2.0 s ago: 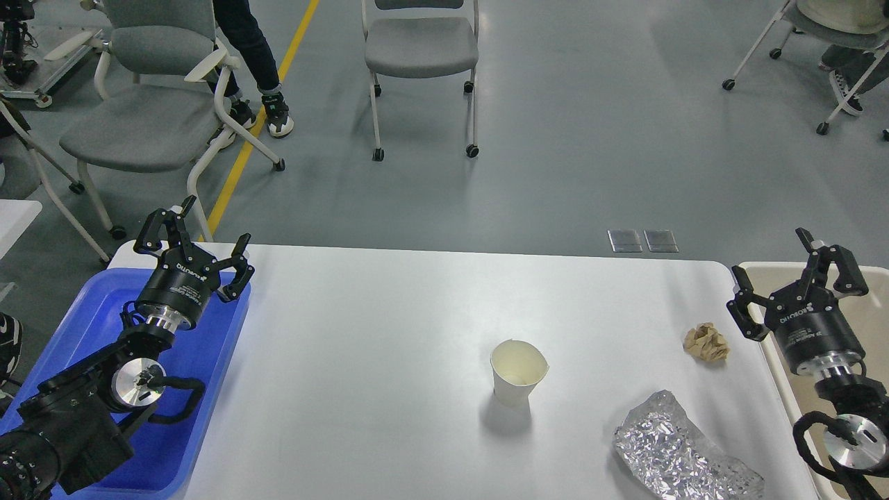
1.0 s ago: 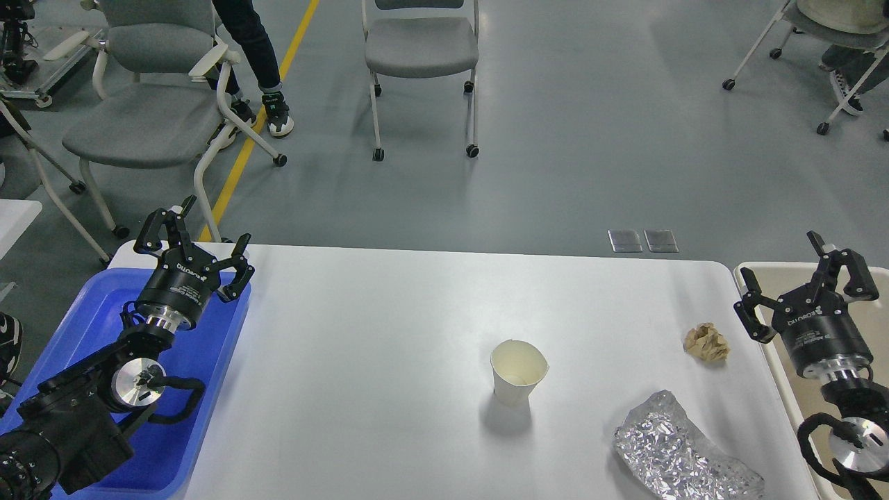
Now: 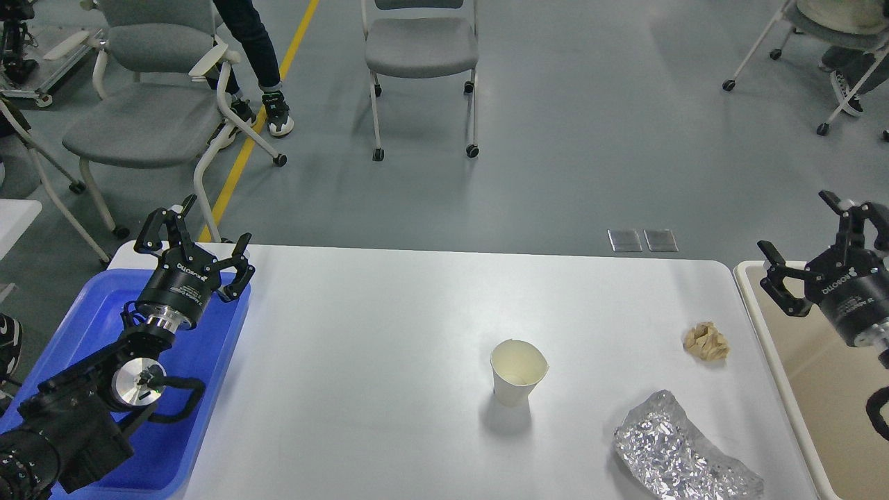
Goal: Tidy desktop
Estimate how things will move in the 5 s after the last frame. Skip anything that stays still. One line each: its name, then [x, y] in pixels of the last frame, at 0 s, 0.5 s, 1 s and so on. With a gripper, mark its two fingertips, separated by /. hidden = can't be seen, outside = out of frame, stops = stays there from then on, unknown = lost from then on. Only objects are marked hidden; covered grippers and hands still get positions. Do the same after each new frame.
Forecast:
white paper cup: [517, 372] [517, 372] [517, 372] [517, 372] [517, 372] [517, 372] [517, 372] [511, 366] [518, 333] [562, 261] [605, 216]
robot's right gripper: [835, 189]/[776, 234] [783, 179]/[752, 233] [680, 214]/[685, 266] [581, 279]/[617, 307] [545, 323]/[591, 327] [501, 335]/[547, 332] [505, 348]/[514, 347] [514, 348]/[514, 348] [522, 317]/[522, 317] [565, 238]/[565, 238] [608, 194]/[608, 194]

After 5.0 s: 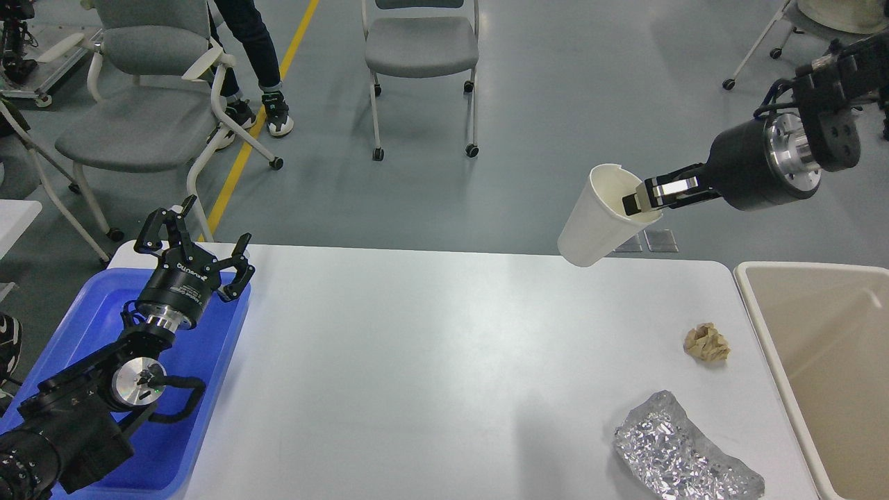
white paper cup: [606, 215] hidden hidden hidden hidden [886, 346] [884, 352] [883, 373] [881, 389] hidden hidden
robot's right gripper: [609, 193]/[609, 193] [713, 202]/[713, 202] [878, 217]/[878, 217] outside outside outside outside outside outside outside outside

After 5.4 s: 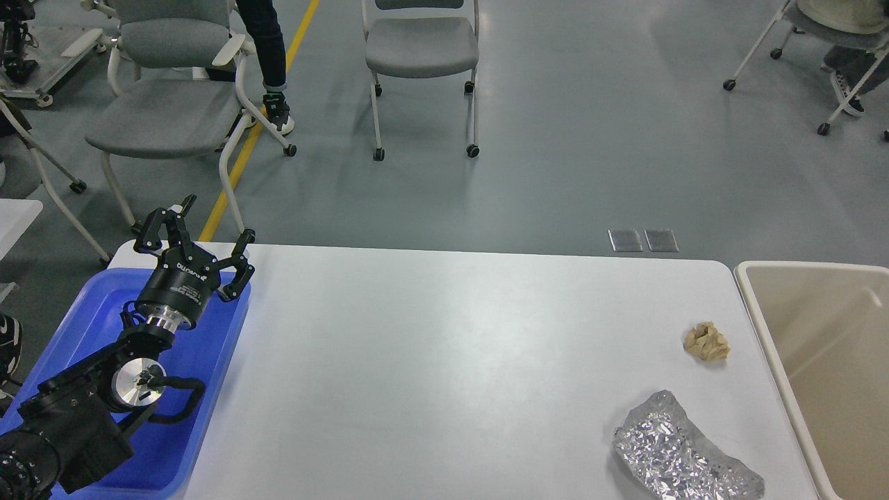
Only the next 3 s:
robot's right gripper: outside outside/[862, 263] [789, 193]/[739, 235] [731, 200]/[683, 239] [725, 203]/[676, 240] [757, 207]/[703, 238] unknown

